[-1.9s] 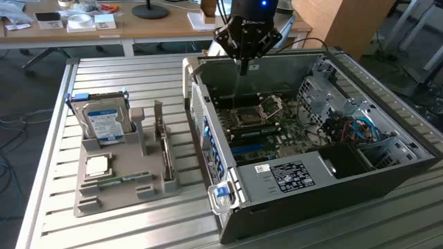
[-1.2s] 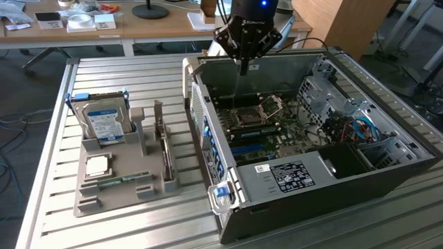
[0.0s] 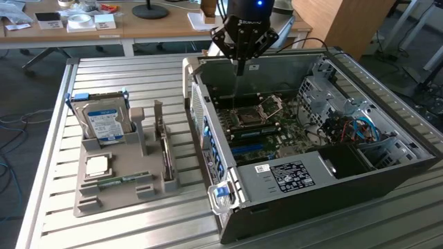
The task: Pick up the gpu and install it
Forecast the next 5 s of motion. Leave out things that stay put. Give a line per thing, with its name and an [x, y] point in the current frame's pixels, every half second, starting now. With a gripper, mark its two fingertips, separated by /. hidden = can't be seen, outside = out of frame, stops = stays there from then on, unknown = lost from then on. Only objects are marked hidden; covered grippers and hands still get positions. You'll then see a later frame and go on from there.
gripper: [239, 73]/[238, 73] [233, 74]/[233, 74] [228, 74]/[228, 74] [222, 74]/[222, 74] [216, 74]/[215, 74] [208, 75]/[208, 75] [201, 75]/[201, 75] [194, 76]/[194, 76] [187, 76]/[187, 76] [180, 77]/[180, 77] [173, 78]/[172, 78]

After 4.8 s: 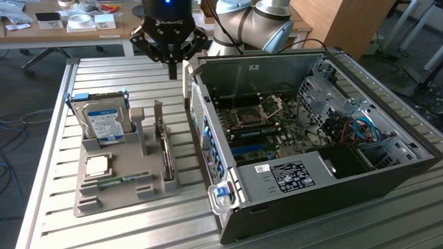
gripper: [176, 78]/[175, 78] [169, 78]/[168, 78] [164, 79]/[164, 79] [163, 80]/[163, 80] [163, 82]/[162, 82] [162, 87]/[162, 87] [161, 92]/[161, 92] [161, 97]/[161, 97] [161, 101]/[161, 101] stops

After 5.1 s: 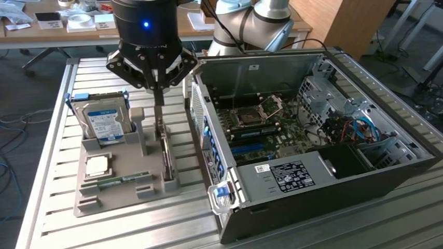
gripper: [161, 104]/[160, 104] [160, 105]/[160, 105] [160, 105]/[160, 105] [160, 105]/[160, 105] [161, 105]/[159, 105] [168, 104]/[153, 106] [171, 104]/[149, 106] [171, 106]/[150, 108] [172, 109]/[150, 111] [172, 113]/[151, 114] [172, 115]/[151, 117]

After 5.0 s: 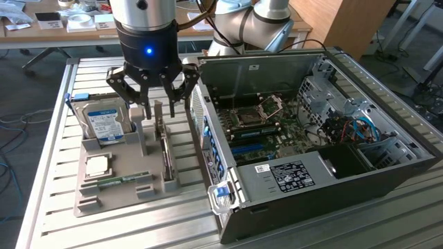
gripper: [172, 115]/[151, 117] [172, 115]/[151, 117] [170, 115]/[149, 117] [169, 116]/[149, 118] [168, 117]/[148, 119] [167, 120]/[148, 122] [168, 123]/[148, 125] [168, 125]/[149, 128] [168, 126]/[149, 128] [168, 128]/[149, 130] [168, 129]/[150, 132]

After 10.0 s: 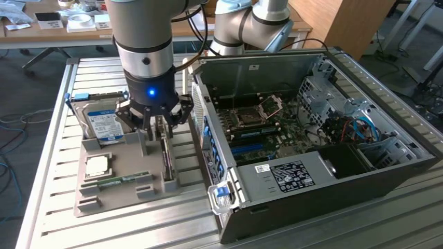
gripper: [171, 136]/[153, 138] [171, 136]/[153, 138] [171, 138]/[153, 140] [172, 138]/[154, 140] [173, 140]/[155, 142] [173, 142]/[155, 145] [173, 145]/[156, 147] [174, 147]/[157, 149] [175, 149]/[157, 152] stops

